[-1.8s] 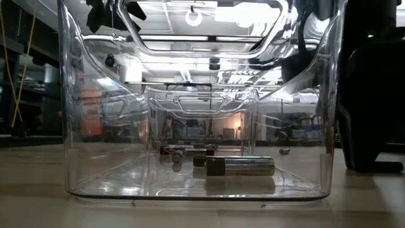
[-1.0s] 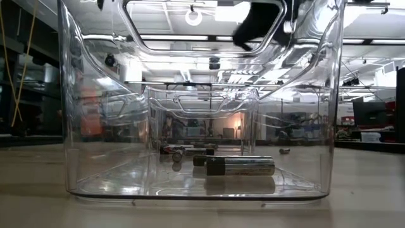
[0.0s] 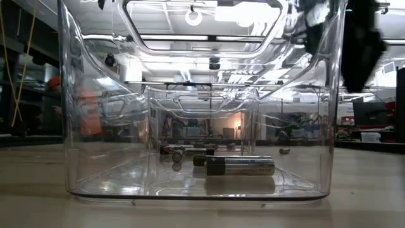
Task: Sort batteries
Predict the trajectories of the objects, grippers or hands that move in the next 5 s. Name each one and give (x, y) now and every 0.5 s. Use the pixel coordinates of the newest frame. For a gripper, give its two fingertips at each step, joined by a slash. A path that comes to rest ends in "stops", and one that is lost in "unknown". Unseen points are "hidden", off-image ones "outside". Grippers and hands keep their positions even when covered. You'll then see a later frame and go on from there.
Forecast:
silver Energizer battery: hidden hidden hidden hidden (221, 34) (210, 71) (197, 117) (184, 163) stops
small dark battery: (284, 151) (284, 151) (284, 151) (284, 151) (284, 151) (284, 151) (284, 151) (284, 151) hidden hidden (216, 82)
robot's left gripper: outside outside outside outside outside outside outside (150, 0)/outside (150, 0)/outside (149, 2)/outside outside
robot's right gripper: (350, 96)/(359, 94) outside outside (307, 77)/(308, 78) (222, 19)/(223, 23) (260, 55)/(272, 66) (286, 134)/(305, 138) (275, 154)/(290, 158) (313, 159)/(314, 159) (258, 77)/(258, 77) (229, 60)/(233, 72)

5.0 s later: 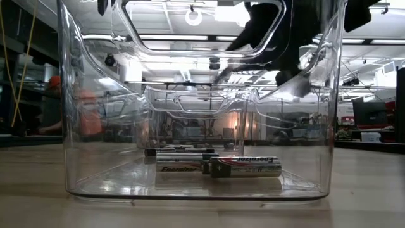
robot's left gripper: outside outside outside (112, 30)/(112, 30) (114, 48)/(114, 48) (114, 50)/(114, 50) (106, 53)/(106, 53) stops
robot's right gripper: (229, 60)/(233, 72) (234, 2)/(239, 22) (286, 16)/(286, 17) (285, 20)/(285, 20) (299, 49)/(299, 49) (292, 68)/(292, 68) (306, 121)/(306, 121) (317, 58)/(317, 58) (318, 47)/(318, 47) (317, 54)/(317, 54) (317, 54)/(317, 54)

